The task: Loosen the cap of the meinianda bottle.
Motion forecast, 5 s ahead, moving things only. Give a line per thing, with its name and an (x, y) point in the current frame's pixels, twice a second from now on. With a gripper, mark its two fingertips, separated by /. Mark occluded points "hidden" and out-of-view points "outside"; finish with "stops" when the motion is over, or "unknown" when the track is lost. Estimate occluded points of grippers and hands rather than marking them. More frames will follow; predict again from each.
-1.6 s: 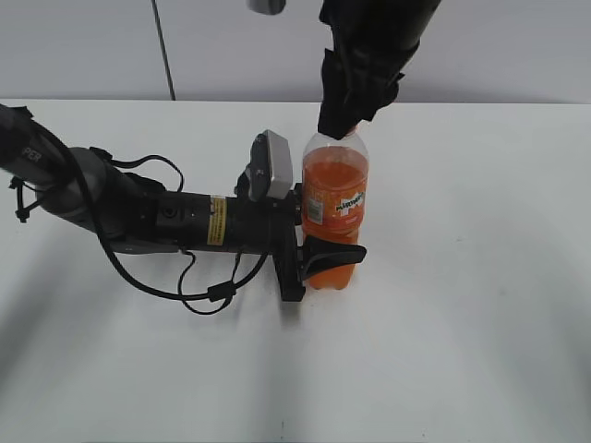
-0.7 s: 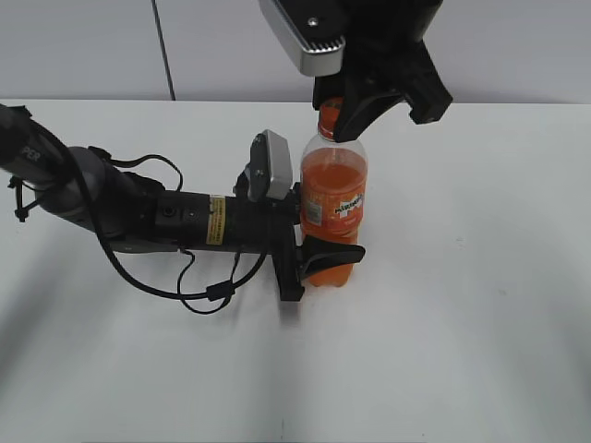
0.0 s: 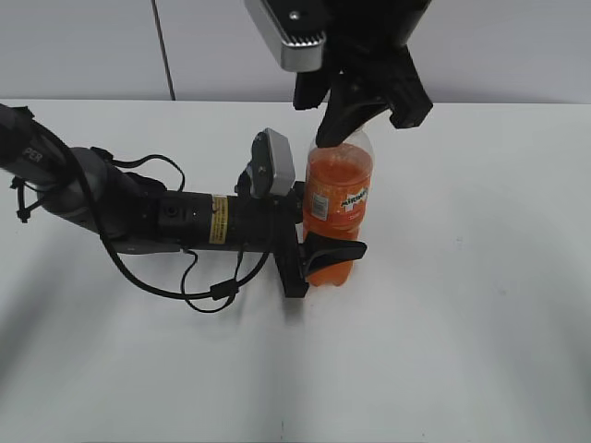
robot's right gripper: (323, 141)/(303, 110) (284, 96)/(277, 62) (304, 38)/(337, 29) (323, 54)/(364, 57) (326, 74)/(370, 76) (331, 101)/(374, 102) (325, 110)/(369, 112) (328, 120)/(360, 121) (330, 120)/(360, 119) (334, 127)/(355, 113) (341, 131)/(347, 109)

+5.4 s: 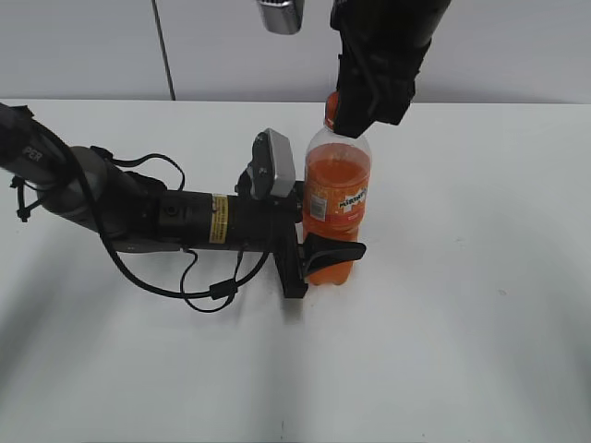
robot's right gripper: (344, 132)/(342, 108) (343, 134)/(337, 109) (343, 134)/(337, 109) (343, 135)/(336, 108) (338, 137)/(330, 104) (338, 139)/(331, 103) (337, 126)/(333, 90) (319, 95)/(331, 61) (315, 44)/(358, 37) (325, 49)/(374, 56) (326, 97)/(373, 103)

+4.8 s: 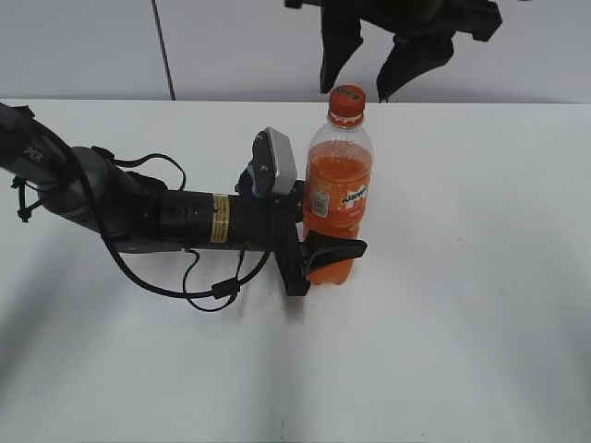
robot's right gripper: (326, 89)/(374, 95) (319, 104)/(366, 111) (320, 105)/(367, 111) (318, 104)/(361, 110) (320, 103)/(362, 109) (323, 117)/(363, 121) (323, 114)/(364, 118) (320, 105)/(362, 109) (326, 105)/(358, 108) (327, 106)/(357, 107) (330, 112)/(353, 100)

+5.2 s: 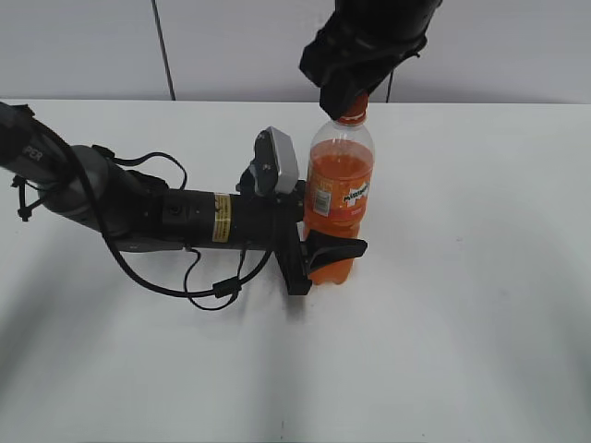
orange bottle cap: (351, 99) (352, 95) (353, 92) (368, 67) (429, 104) (512, 182) (568, 244) (544, 252) (537, 260) (533, 267) (532, 267)
robot's right gripper: (333, 114)/(351, 98) (337, 117)/(346, 96) (340, 108)/(348, 87) (346, 78)/(357, 57) (414, 95)/(438, 85) (531, 188)/(558, 187) (546, 247)/(571, 250) (526, 250)/(550, 253) (523, 260)/(547, 263) (513, 263)/(560, 269) (526, 193)/(576, 203)

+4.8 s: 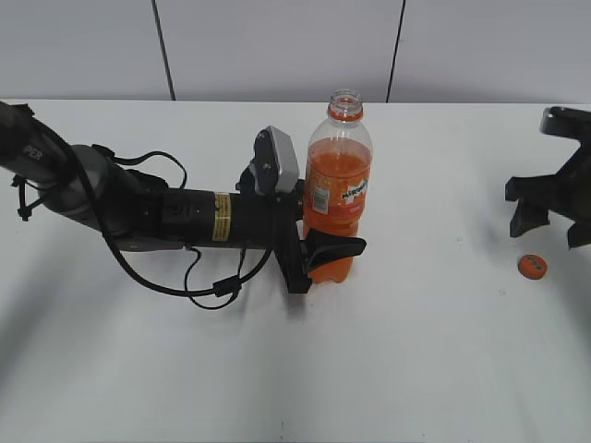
robot's left gripper: (354, 221)/(363, 248) (345, 223)/(355, 257) (352, 165)/(364, 198) (353, 110)/(365, 146) (343, 18)/(360, 58) outside outside/(36, 105) outside outside outside outside
robot's right gripper: (516, 236)/(565, 244) (532, 180)/(583, 190) (534, 193)/(586, 203) (547, 185)/outside (577, 117)/outside outside outside outside outside outside outside

